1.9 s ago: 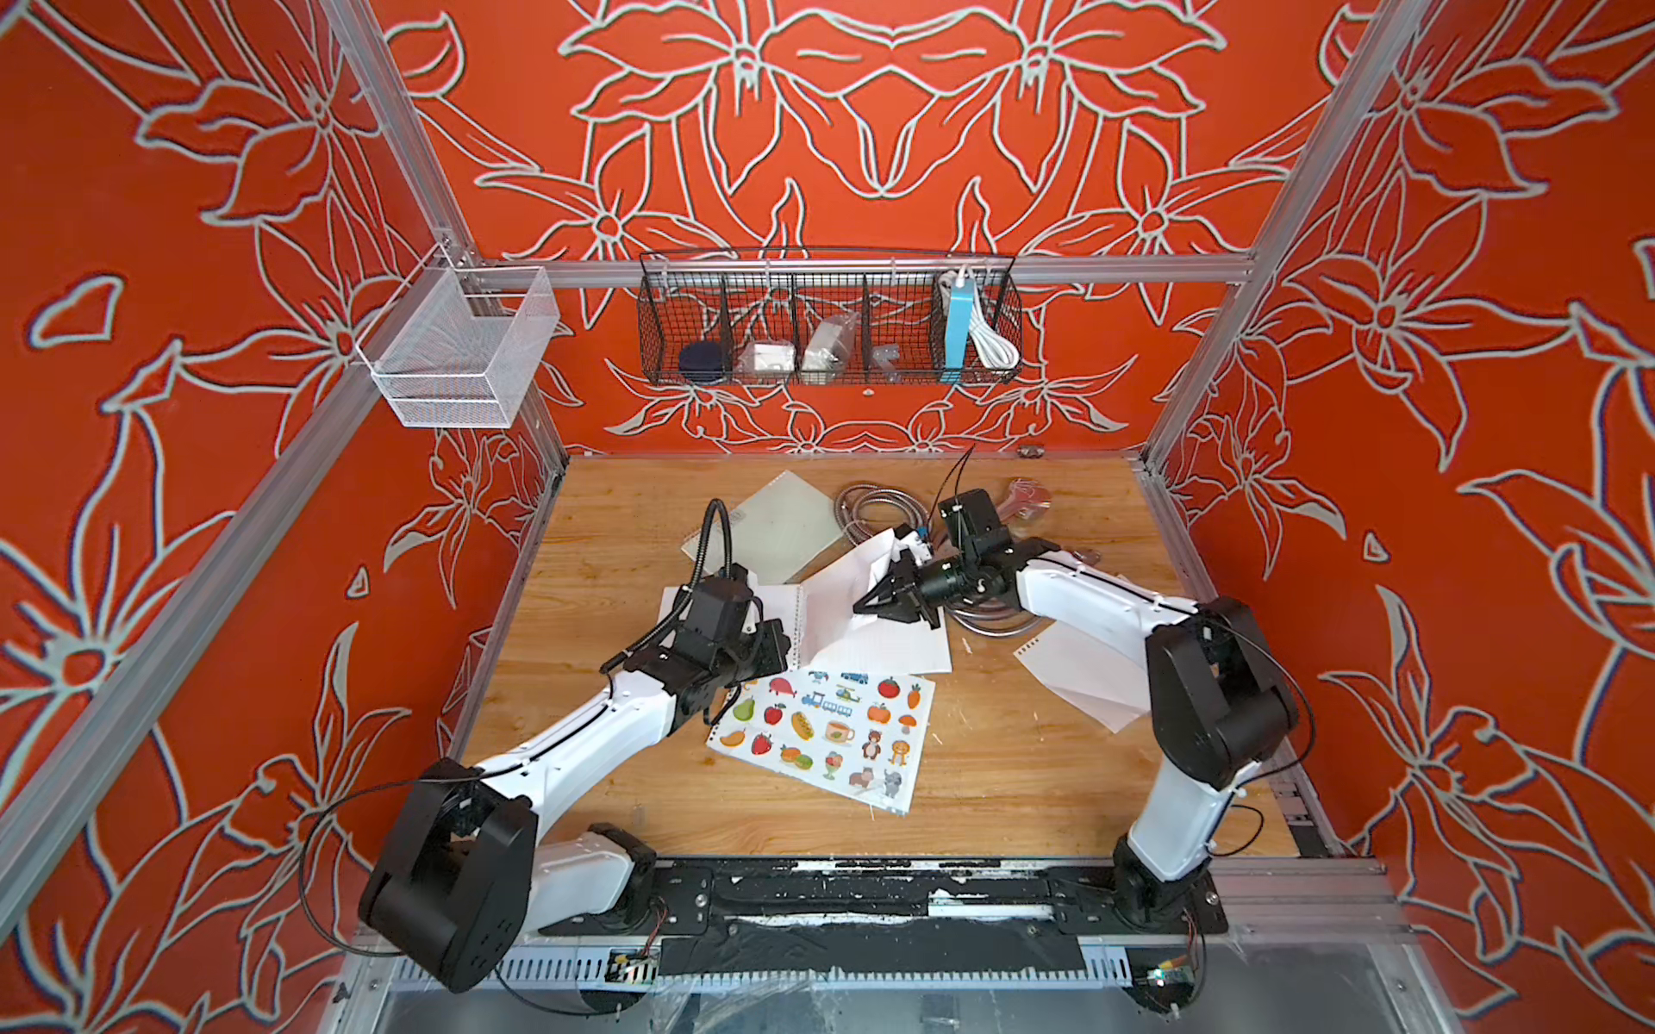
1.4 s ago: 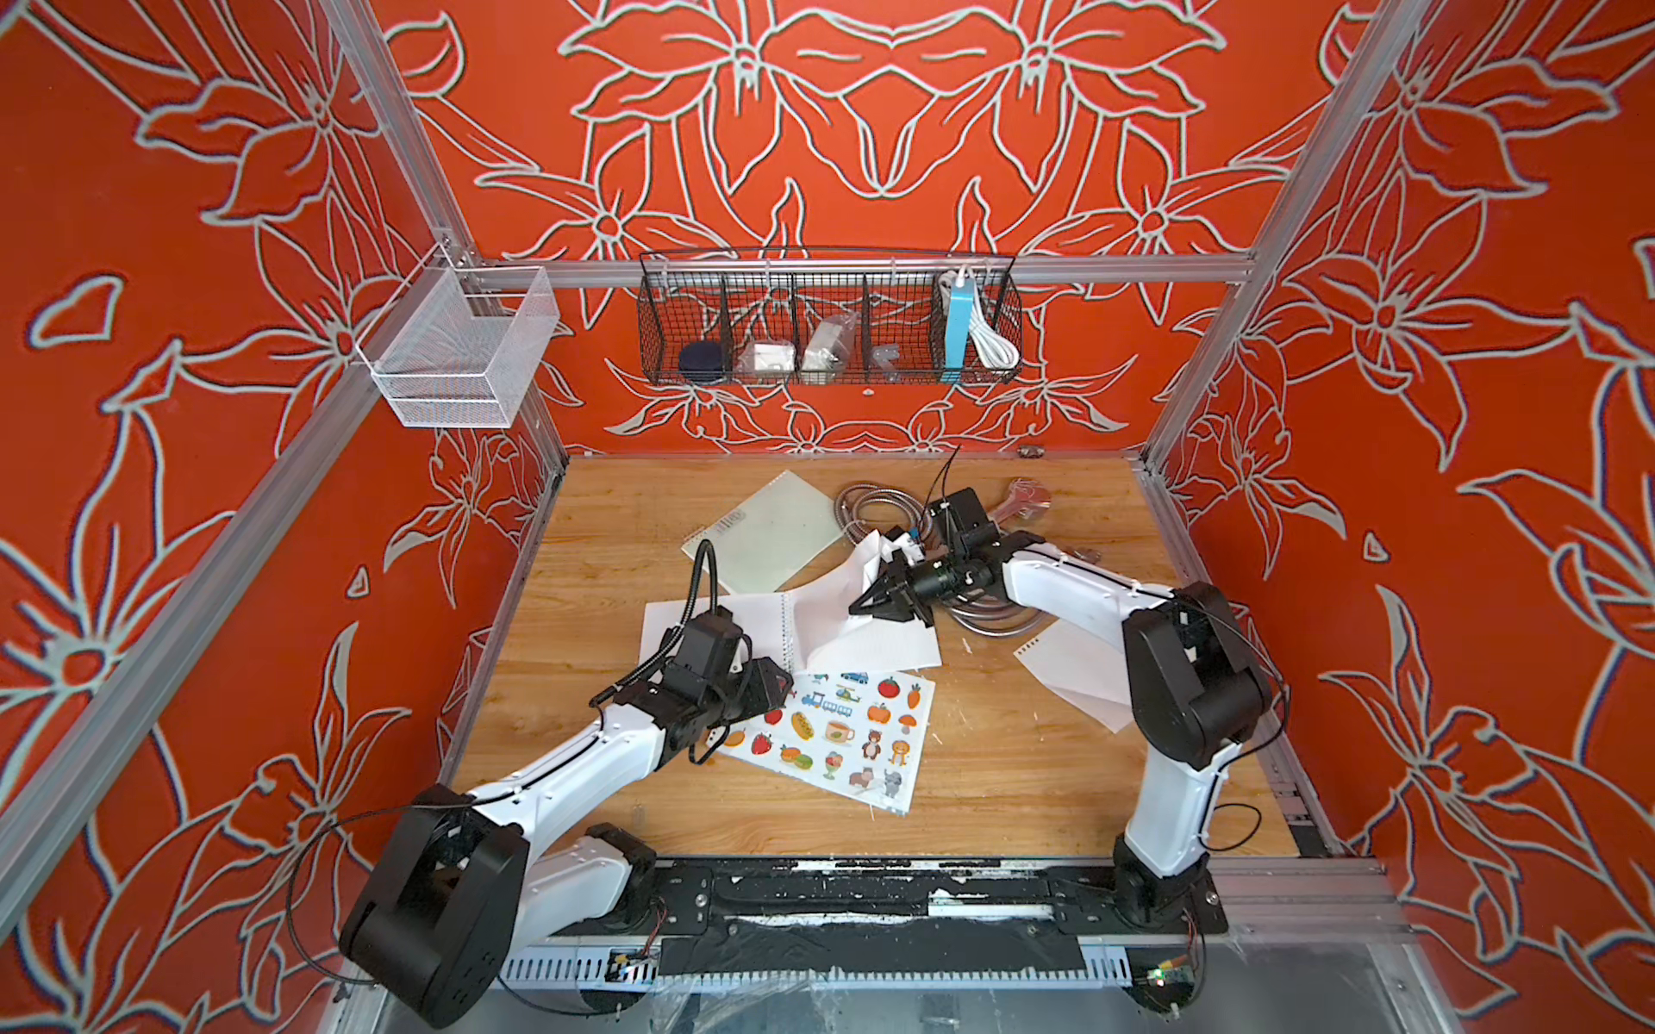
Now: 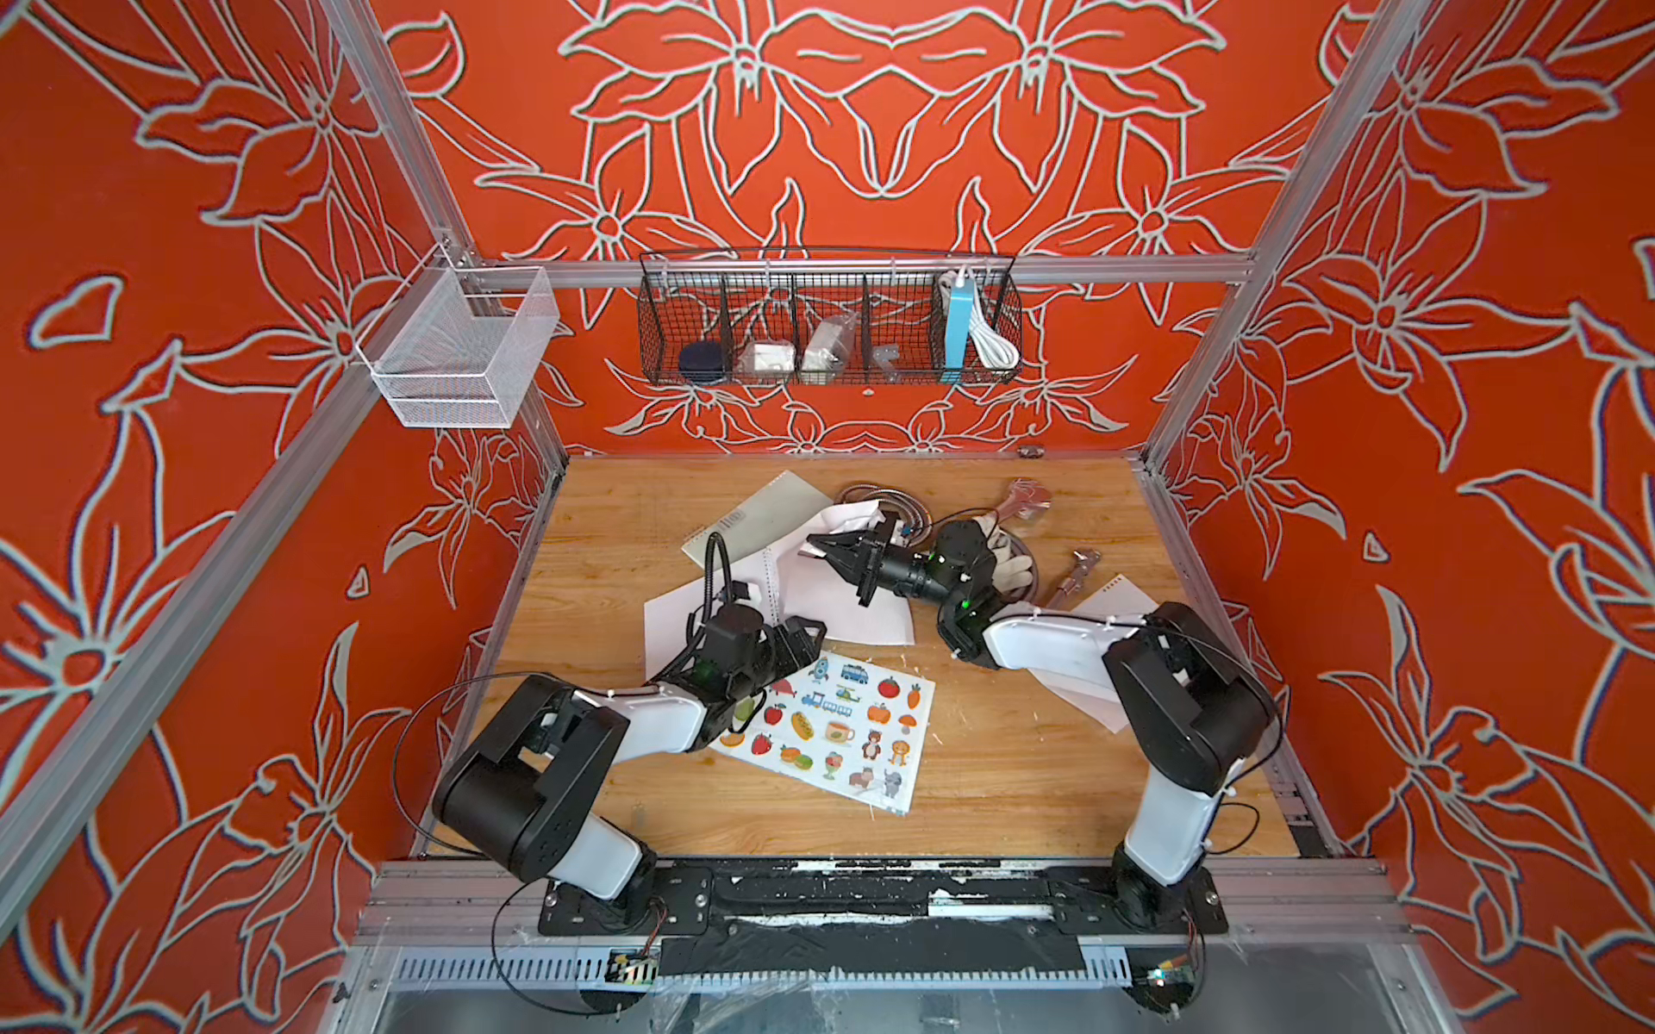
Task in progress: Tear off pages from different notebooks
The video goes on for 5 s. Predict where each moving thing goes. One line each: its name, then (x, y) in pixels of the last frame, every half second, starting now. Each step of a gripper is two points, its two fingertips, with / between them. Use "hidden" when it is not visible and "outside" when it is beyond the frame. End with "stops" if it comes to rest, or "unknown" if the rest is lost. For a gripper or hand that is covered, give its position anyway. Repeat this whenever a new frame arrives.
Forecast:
light blue spiral notebook: (773, 607) (766, 629) (758, 651) (755, 657) (792, 636) (816, 619) (815, 610) (817, 610) (817, 610) (806, 632) (823, 621)
white notebook page: (812, 543) (809, 581) (805, 618) (809, 628) (850, 628) (865, 597) (853, 538) (856, 533) (859, 535) (839, 576) (842, 578)
left gripper: (827, 626)/(815, 657) (807, 647)/(795, 674) (787, 669)/(776, 691) (781, 680)/(771, 701) (763, 685)/(751, 707) (770, 681)/(755, 705) (815, 662)/(794, 688) (846, 641)/(825, 670) (848, 623)/(827, 651) (833, 647)/(819, 671) (809, 668)/(794, 695)
right gripper: (807, 535)/(809, 543) (814, 563)/(818, 571) (822, 591)/(827, 599) (827, 607)/(833, 615) (863, 606)/(868, 614) (870, 580)/(874, 588) (846, 533)/(848, 540) (848, 530)/(851, 538) (846, 540)/(848, 548) (850, 536)/(852, 544) (861, 531)/(866, 539)

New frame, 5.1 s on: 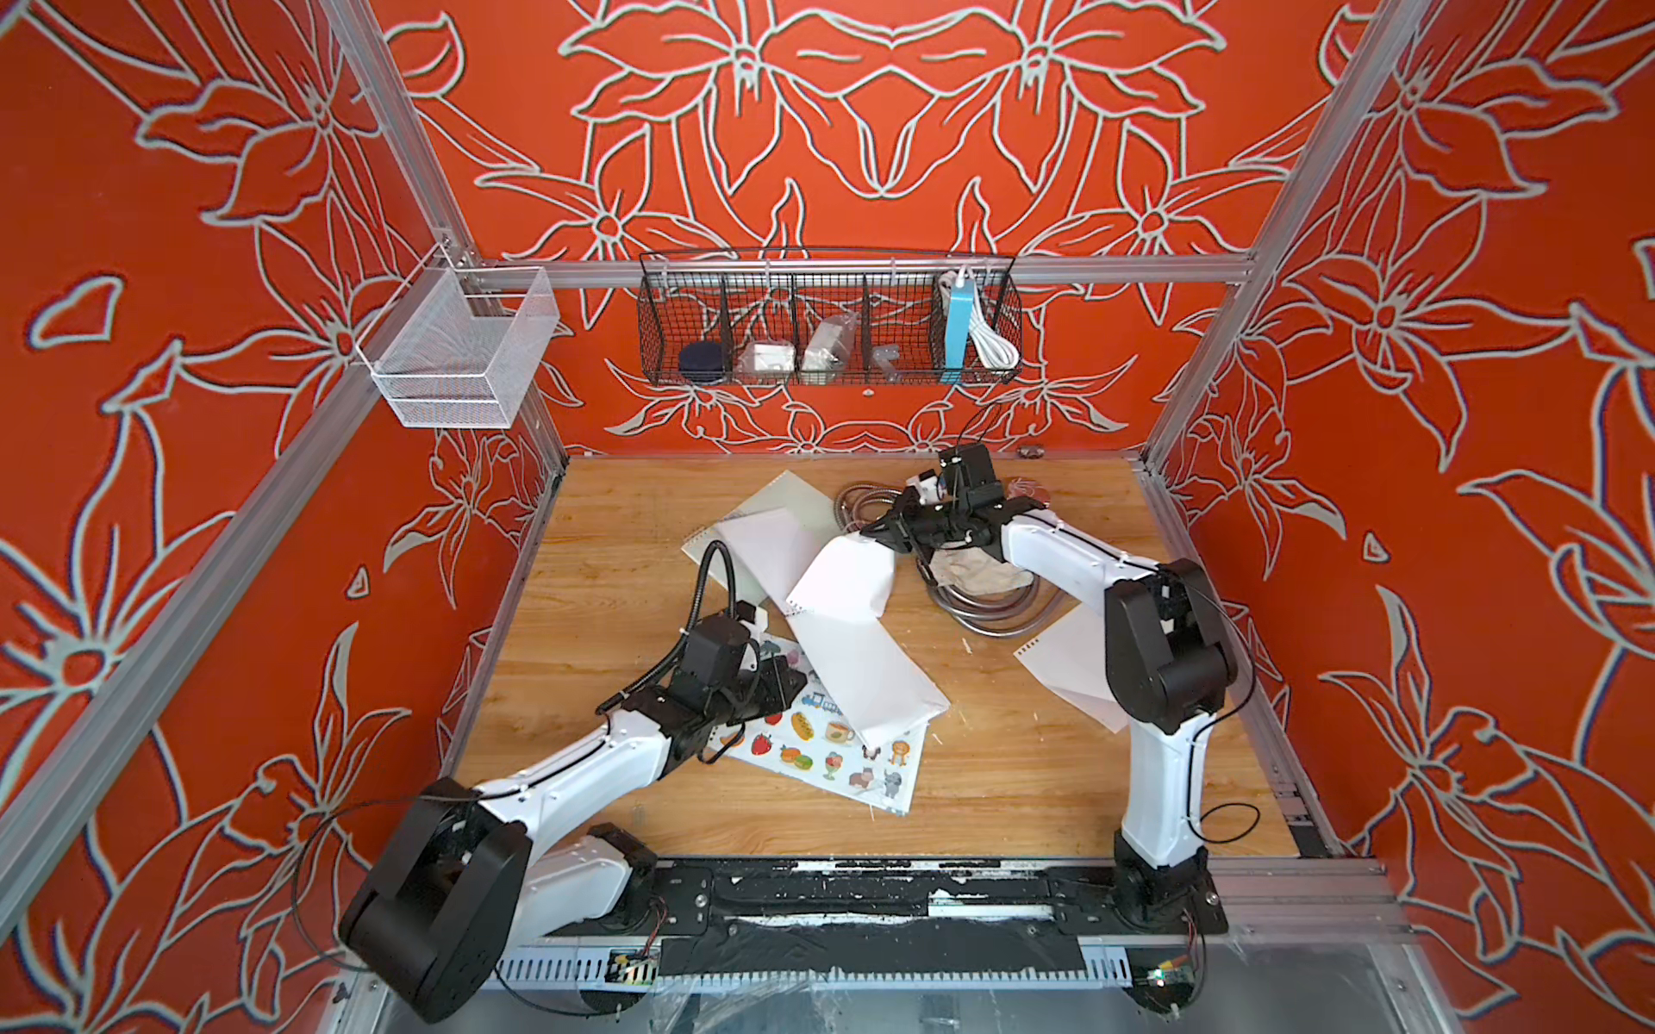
light blue spiral notebook: (827, 618) (839, 612) (864, 615) (872, 603) (874, 605) (872, 616) (868, 642) (887, 609) stops
white notebook page: (843, 576) (852, 559) (866, 545) (871, 546) (869, 551) (870, 556) (880, 565) (909, 557) stops
left gripper: (804, 672)/(789, 701) (820, 656)/(805, 683) (840, 636)/(822, 664) (857, 630)/(834, 658) (875, 626)/(851, 649) (876, 625)/(853, 648) (867, 654)/(847, 677) (846, 665)/(825, 691) (879, 636)/(856, 662) stops
right gripper: (864, 530)/(869, 538) (868, 516)/(872, 523) (872, 504)/(874, 512) (870, 513)/(873, 521) (866, 518)/(869, 525) (868, 518)/(871, 526) (884, 512)/(887, 520) (921, 512)/(923, 520) stops

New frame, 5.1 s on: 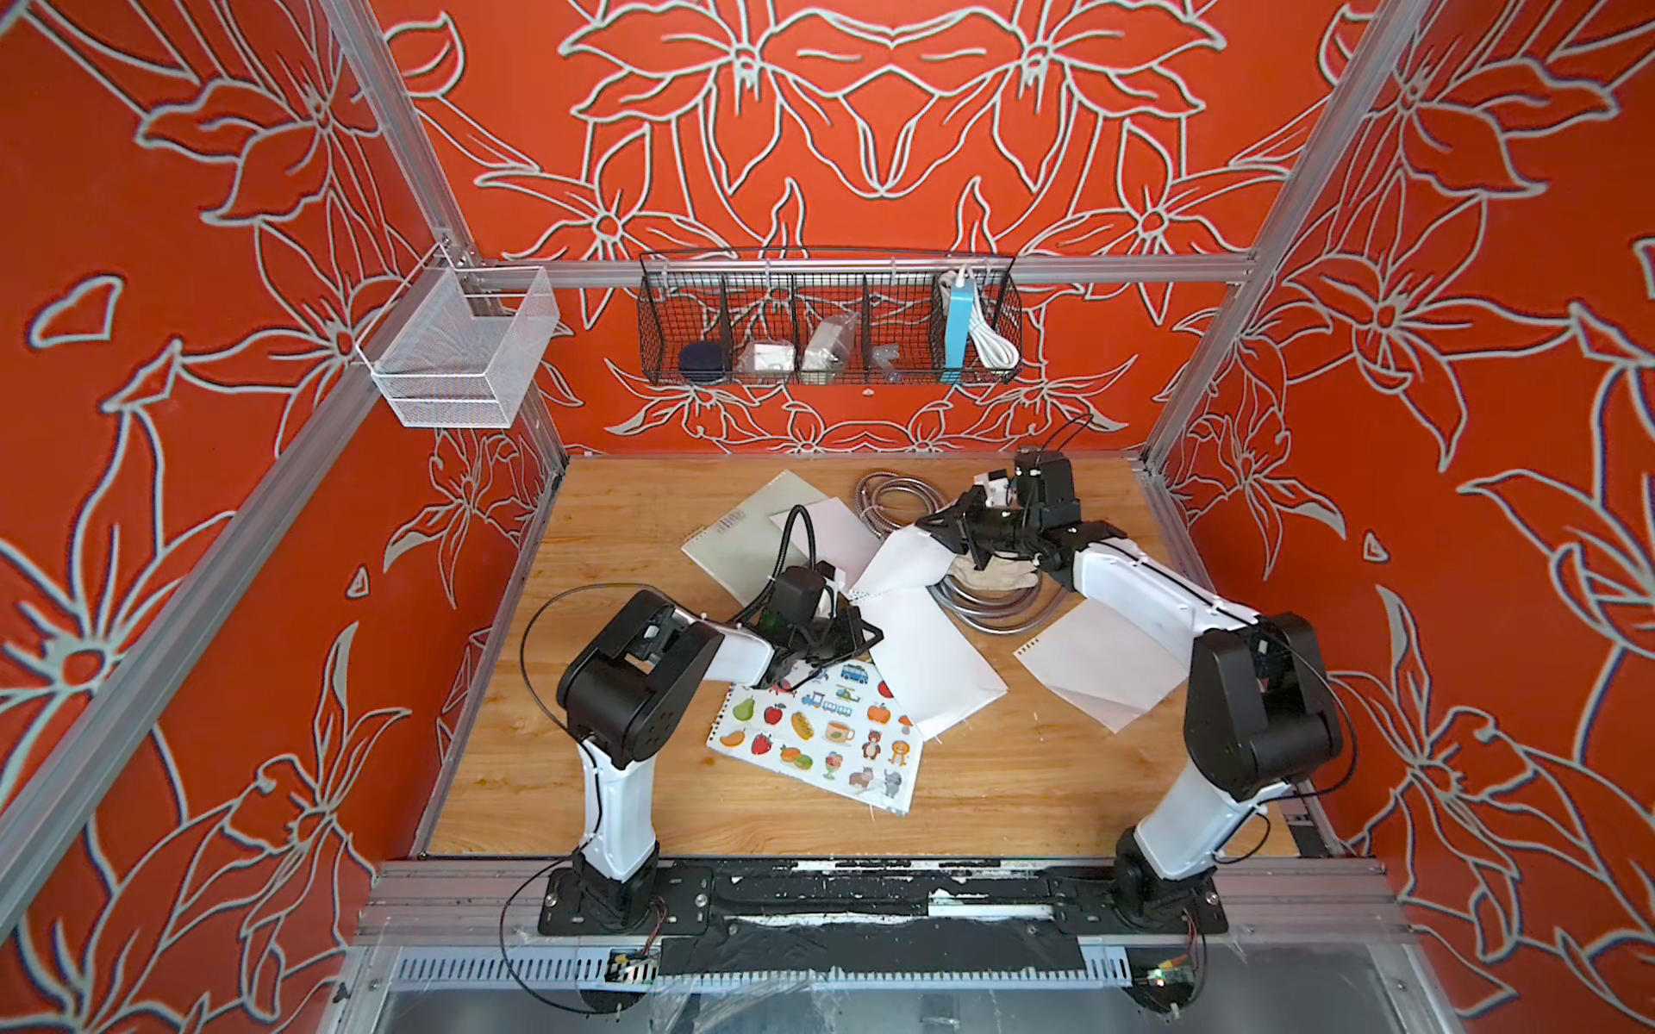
light blue spiral notebook: (882, 607) (871, 617) (852, 618) (828, 613) (827, 603) (826, 602) (821, 582) stops
white notebook page: (902, 564) (901, 575) (935, 549) (993, 500) (1084, 567) (1106, 617) stops
left gripper: (884, 631)/(861, 654) (864, 644)/(844, 667) (841, 644)/(823, 669) (815, 637)/(797, 663) (817, 619)/(799, 645) (814, 620)/(795, 645) (796, 596)/(778, 621) (782, 586)/(764, 611) (786, 590)/(768, 617) (803, 589)/(781, 614) (813, 617)/(785, 641)
right gripper: (915, 520)/(918, 527) (917, 529)/(920, 537) (957, 511)/(960, 519) (1023, 475)/(1026, 483) (1089, 587)/(1091, 596) (1069, 609)/(1082, 663) (999, 571)/(1026, 627) (922, 573)/(957, 614) (873, 623)/(910, 656) (872, 639)/(910, 673) (874, 636)/(910, 670)

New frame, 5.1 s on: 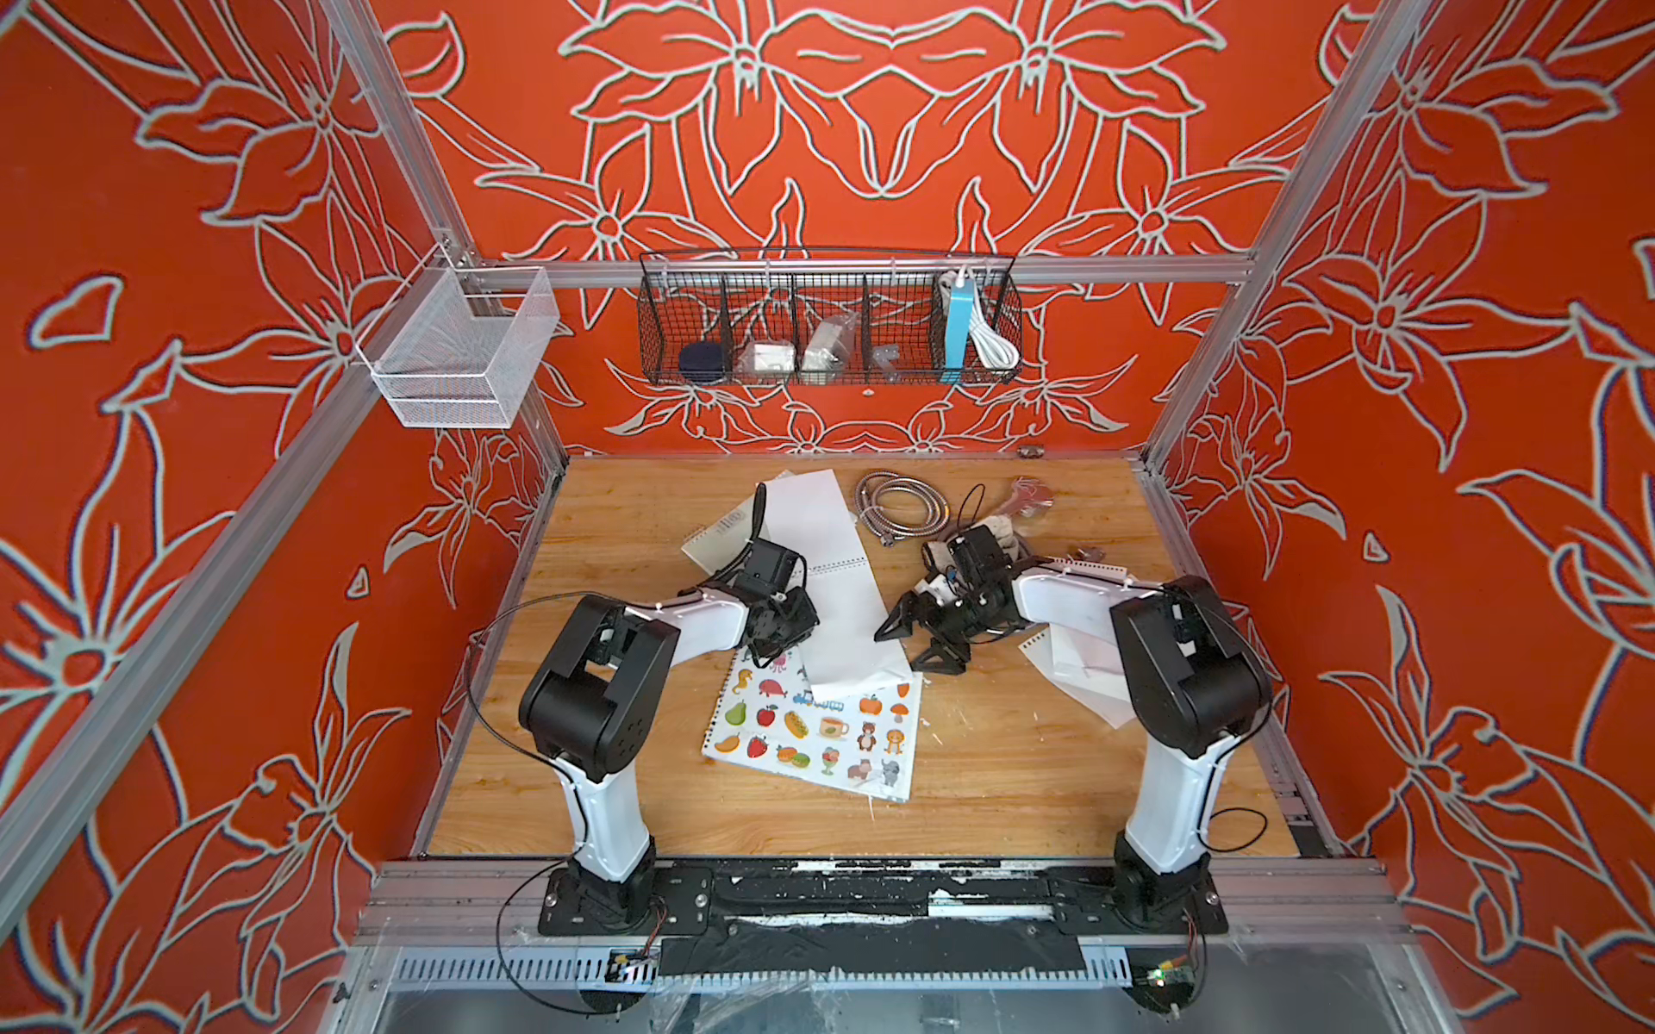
light blue spiral notebook: (830, 576) (838, 579) (843, 580) (852, 591) (847, 622) (839, 637) (840, 630) (838, 624) (867, 640) (890, 664) (898, 676)
left gripper: (815, 623)/(786, 646) (830, 620)/(799, 644) (836, 628)/(805, 650) (802, 591)/(776, 615) (775, 593)/(750, 617) (773, 594)/(749, 621) (785, 604)/(762, 631) (793, 603)/(771, 629) (802, 637)/(790, 669) (844, 684)/(818, 723) (890, 745)/(851, 770)
right gripper: (874, 636)/(910, 670) (869, 618)/(905, 654) (868, 619)/(888, 637) (902, 637)/(908, 642) (912, 657)/(919, 662) (907, 666)/(915, 672) (896, 666)/(903, 671) (890, 669)/(898, 674) (906, 632)/(941, 640) (945, 647)/(986, 670) (978, 625)/(1015, 659)

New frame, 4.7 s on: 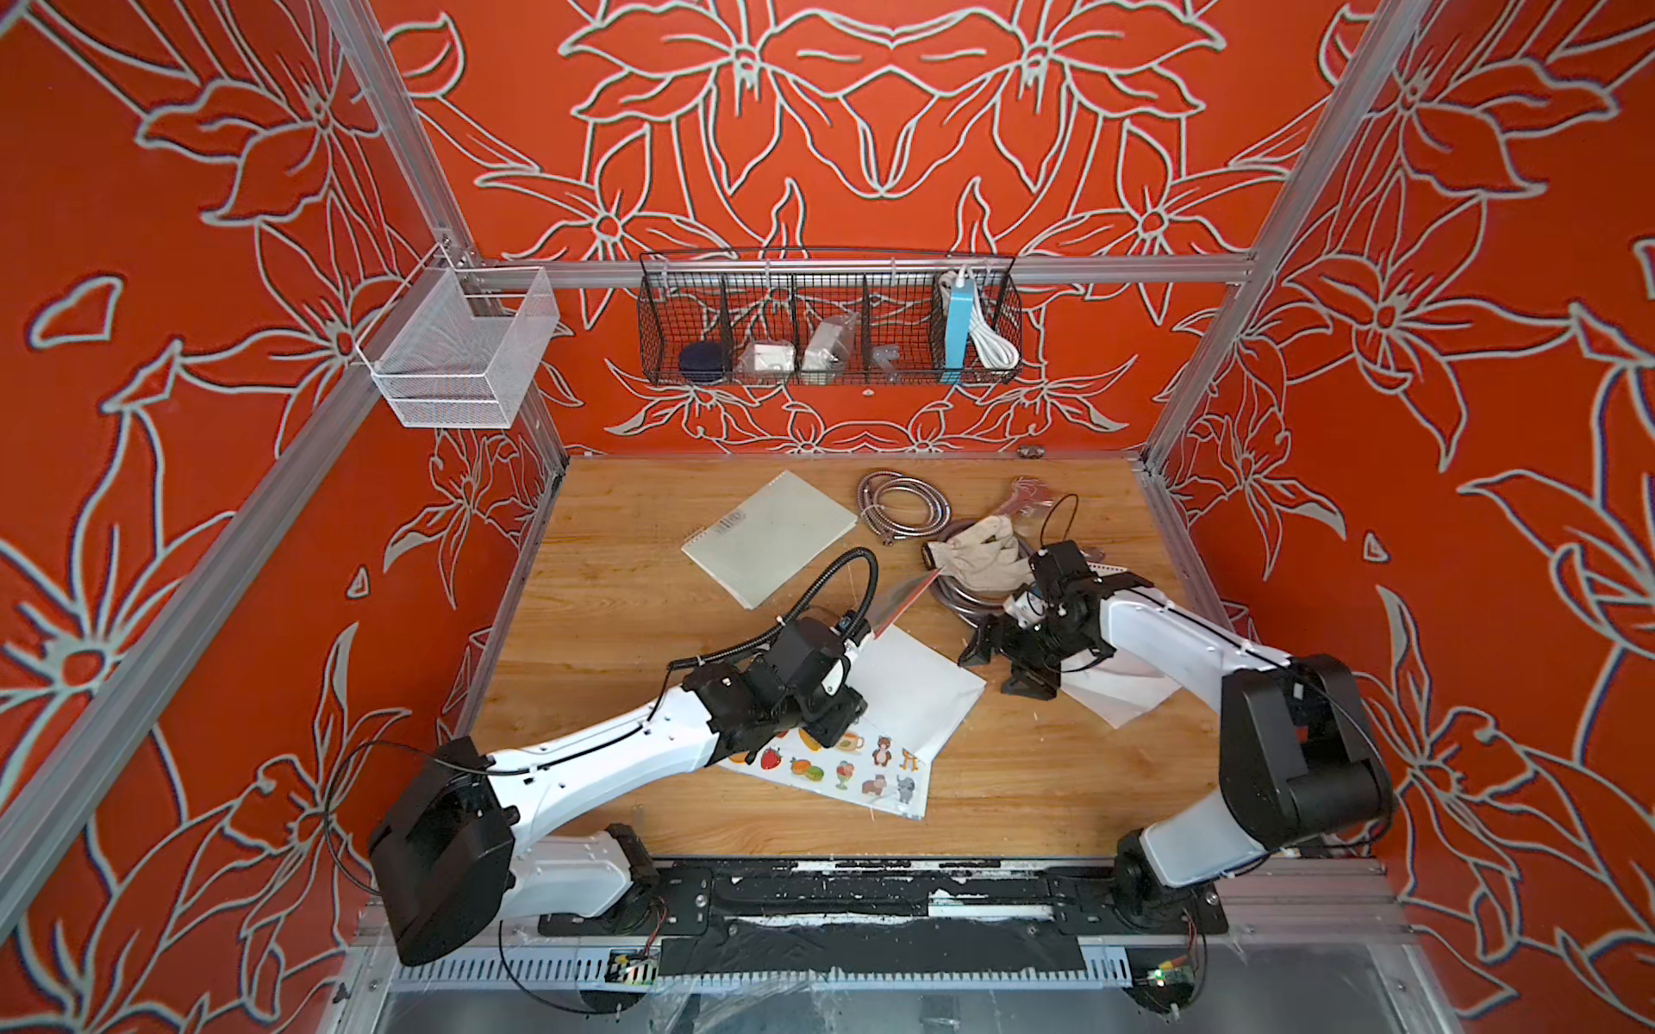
light blue spiral notebook: (897, 675) (899, 676) (900, 676) (900, 673) (898, 680) (901, 685) (919, 703) (926, 709) (922, 704) (910, 680) (830, 558)
left gripper: (864, 703)/(830, 744) (907, 773)/(866, 786) (914, 776)/(868, 783) (863, 681)/(821, 712) (845, 651)/(820, 673) (864, 634)/(841, 650) (874, 640)/(847, 654) (877, 650)/(848, 661) (875, 656)/(846, 666) (870, 671)/(844, 677) (812, 558)/(789, 574)
right gripper: (962, 659)/(1003, 690) (988, 603)/(1023, 638) (970, 582)/(1003, 614) (888, 616)/(926, 630) (880, 673)/(914, 683) (876, 687)/(909, 697) (872, 688)/(906, 698) (929, 680)/(971, 696) (948, 714)/(984, 749) (939, 668)/(983, 705) (934, 651)/(967, 677)

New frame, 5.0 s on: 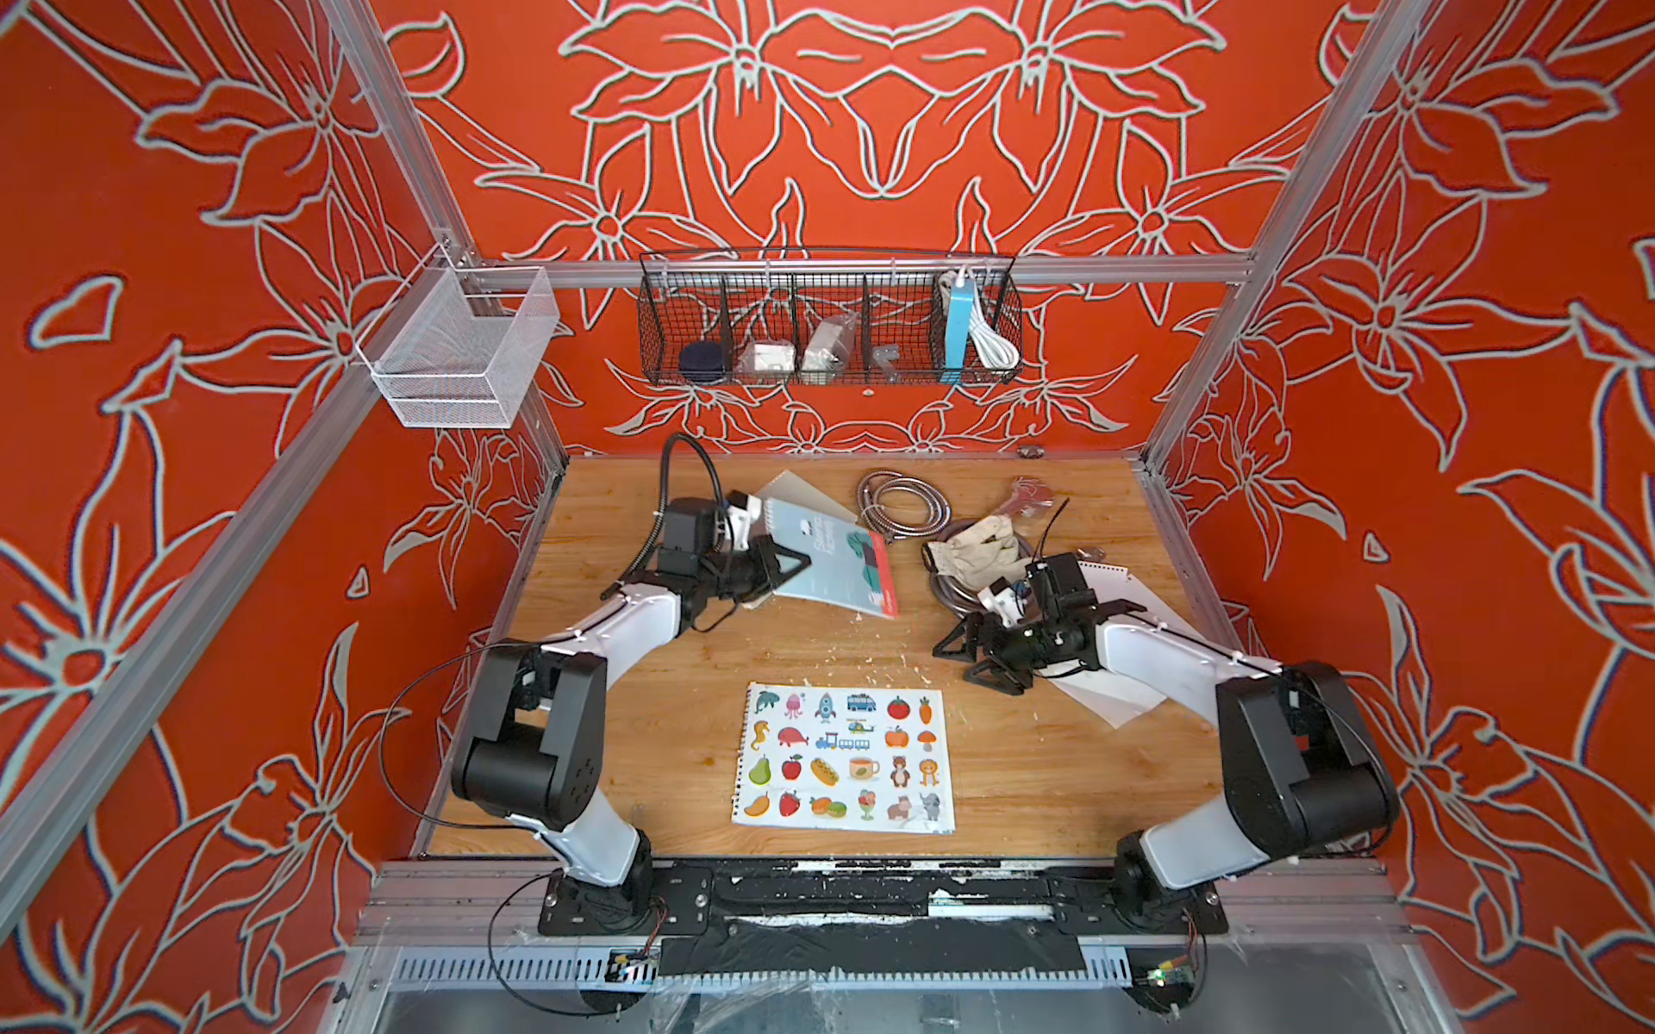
light blue spiral notebook: (830, 558) (786, 543) stops
sketchbook with colourful cartoon cover: (843, 757) (843, 757) (843, 757) (837, 755) (860, 698) (873, 672) stops
left gripper: (812, 558)/(789, 574) (763, 556)/(740, 574) (753, 651)/(698, 679) (765, 718)/(705, 746) (797, 668)/(746, 694) (811, 644)/(760, 670) (812, 644)/(760, 670) (812, 644)/(760, 670) (812, 644)/(760, 670) (812, 644)/(760, 670) (827, 634)/(801, 663)
right gripper: (934, 651)/(967, 677) (926, 670)/(965, 688) (914, 718)/(955, 730) (900, 741)/(943, 747) (906, 688)/(934, 683) (917, 672)/(937, 663) (917, 683)/(941, 677) (917, 689)/(943, 684) (906, 686)/(930, 682) (893, 675)/(910, 677) (890, 662)/(902, 667)

